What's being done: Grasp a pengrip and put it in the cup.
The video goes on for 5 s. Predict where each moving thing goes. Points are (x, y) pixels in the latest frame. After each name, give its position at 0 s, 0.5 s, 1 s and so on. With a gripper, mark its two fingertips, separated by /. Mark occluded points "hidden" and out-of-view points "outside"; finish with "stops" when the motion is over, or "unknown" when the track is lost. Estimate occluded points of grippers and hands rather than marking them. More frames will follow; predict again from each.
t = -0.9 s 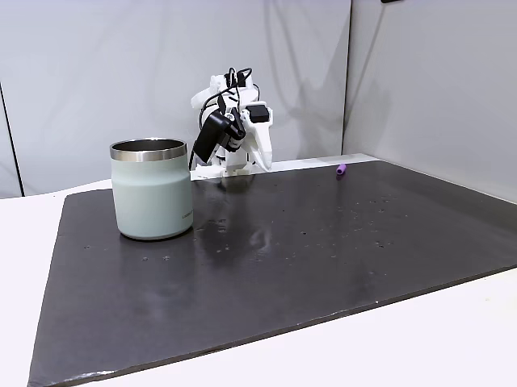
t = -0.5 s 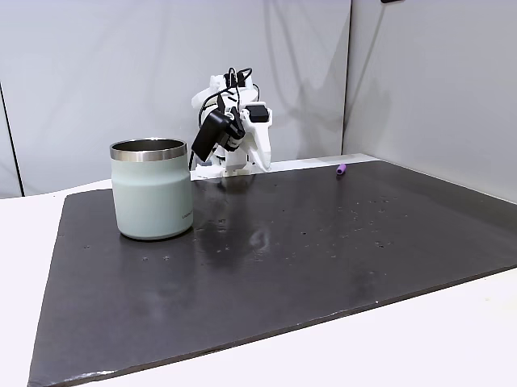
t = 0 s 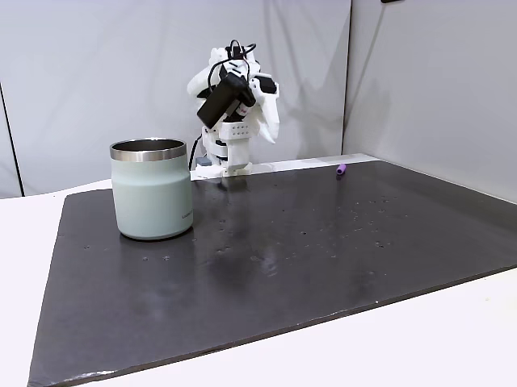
purple pen grip: (342, 169) (342, 169) (342, 169) (342, 169) (342, 169) (342, 169) (344, 169) (345, 168) (343, 146) (294, 120) (225, 98)
white robot gripper: (271, 143)/(275, 140) (310, 121)/(316, 118) (331, 130)/(343, 128) (333, 150)/(350, 152) (329, 164)/(350, 170) (334, 169)/(353, 174) (339, 170)/(352, 172) (341, 171)/(348, 170) (340, 147)/(347, 147) (290, 121)/(299, 119) (220, 99)/(229, 99)

